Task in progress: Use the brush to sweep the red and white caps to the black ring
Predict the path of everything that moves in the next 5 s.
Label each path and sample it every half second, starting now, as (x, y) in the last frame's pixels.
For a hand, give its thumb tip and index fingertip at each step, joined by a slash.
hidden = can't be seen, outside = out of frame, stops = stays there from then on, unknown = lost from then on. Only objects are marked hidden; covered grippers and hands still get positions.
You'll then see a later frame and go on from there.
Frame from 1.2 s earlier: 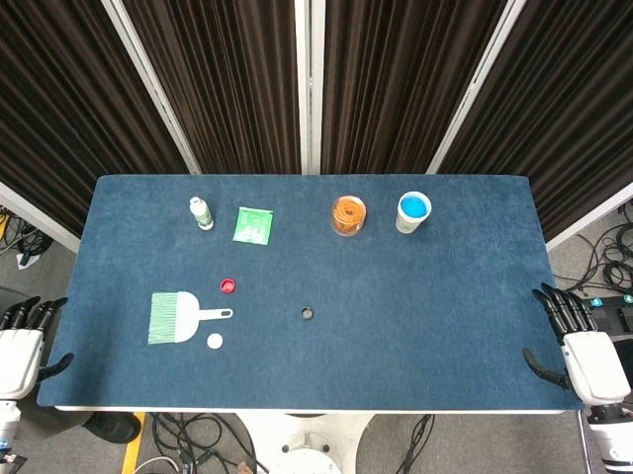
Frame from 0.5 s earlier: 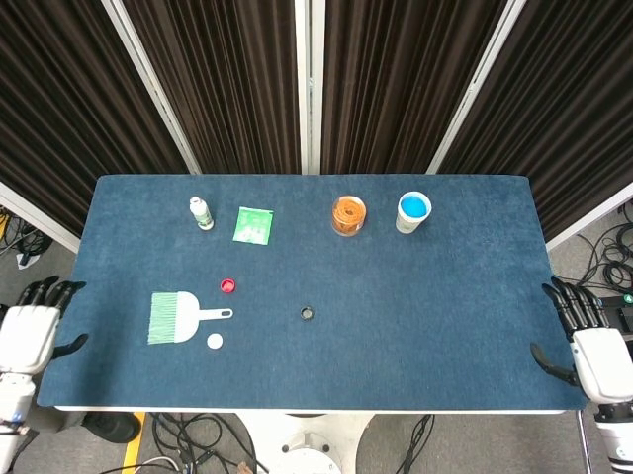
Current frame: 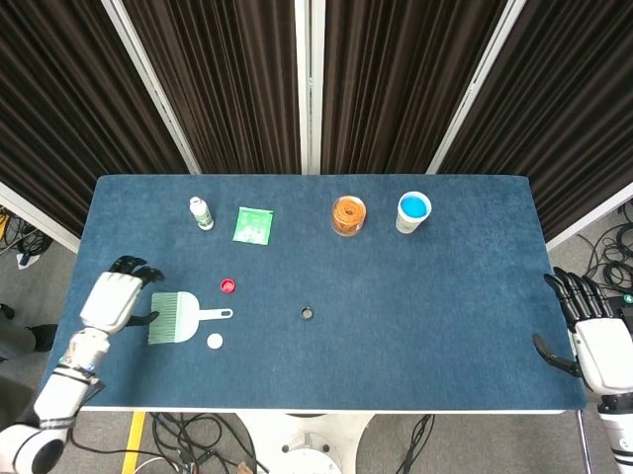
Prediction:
mint green hand brush: (183, 317) (183, 317) (183, 317) (183, 316) (181, 316) (189, 313) (200, 302) (217, 277) (249, 291) (284, 307) (279, 303)
red bottle cap: (228, 285) (228, 285) (228, 285) (228, 285) (228, 285) (228, 285) (228, 285) (228, 285) hidden hidden (300, 307)
left robot hand: (158, 313)/(163, 276) (189, 325)/(198, 289) (206, 317)/(217, 293) (210, 315)/(220, 295) (214, 316)/(224, 298) (214, 312)/(223, 291) (216, 301)/(222, 276) (232, 276)/(231, 256) (266, 293)/(269, 273) (299, 310)/(305, 291) (296, 303)/(298, 283)
right robot hand: (535, 335)/(545, 275) (539, 338)/(550, 277) (545, 340)/(557, 280) (548, 340)/(561, 279) (551, 341)/(564, 281) (552, 343)/(566, 282) stops

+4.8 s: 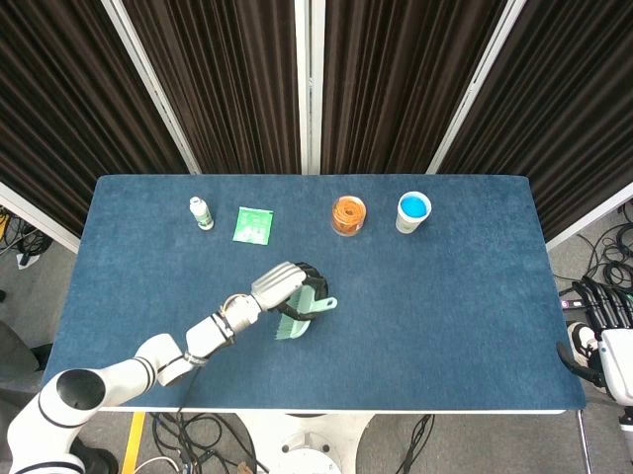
mint green hand brush: (300, 312) (248, 304) (217, 321) (234, 332) (273, 326) (294, 312) (292, 310) (295, 317) (287, 306) (228, 291) (219, 281)
white bottle cap: hidden (215, 341) (215, 341) hidden hidden hidden hidden hidden hidden (298, 317) (298, 317)
left robot hand: (315, 315)/(321, 295) (265, 302)/(264, 281) (231, 318)/(228, 297) (248, 328)/(245, 308) (290, 319)/(286, 299) (310, 307)/(307, 287) (308, 304)/(304, 286) (311, 311)/(307, 292) (305, 303)/(305, 280) (253, 294)/(263, 262) (215, 301)/(226, 259)

